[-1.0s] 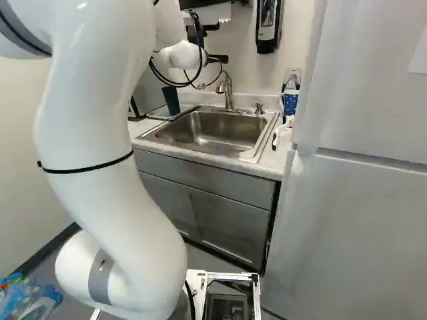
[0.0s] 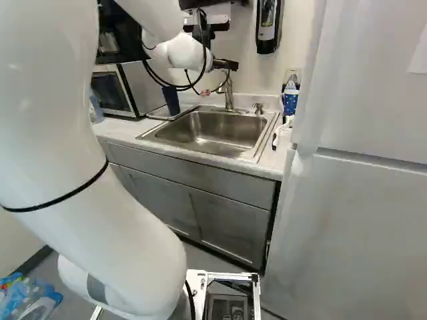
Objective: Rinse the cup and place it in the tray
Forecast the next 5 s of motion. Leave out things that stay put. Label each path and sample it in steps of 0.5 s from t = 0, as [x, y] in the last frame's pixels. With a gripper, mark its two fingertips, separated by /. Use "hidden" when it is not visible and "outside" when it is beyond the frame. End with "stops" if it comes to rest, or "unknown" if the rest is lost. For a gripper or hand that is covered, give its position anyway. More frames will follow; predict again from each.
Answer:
black two-finger robot gripper: [204, 65]/[236, 67] [202, 77]/[235, 79] [200, 89]/[233, 92] [199, 99]/[232, 101] stops

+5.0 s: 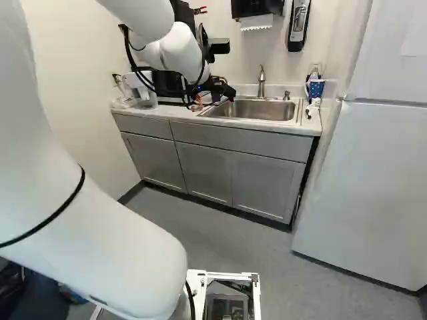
black two-finger robot gripper: [199, 99]/[232, 101] [199, 99]/[232, 101] [199, 99]/[232, 101] [198, 101]/[231, 104] [197, 108]/[229, 111] [195, 116]/[226, 119] [191, 128]/[222, 131] [187, 138]/[217, 142] [184, 145]/[214, 149] [182, 148]/[212, 152] [182, 149]/[211, 153]

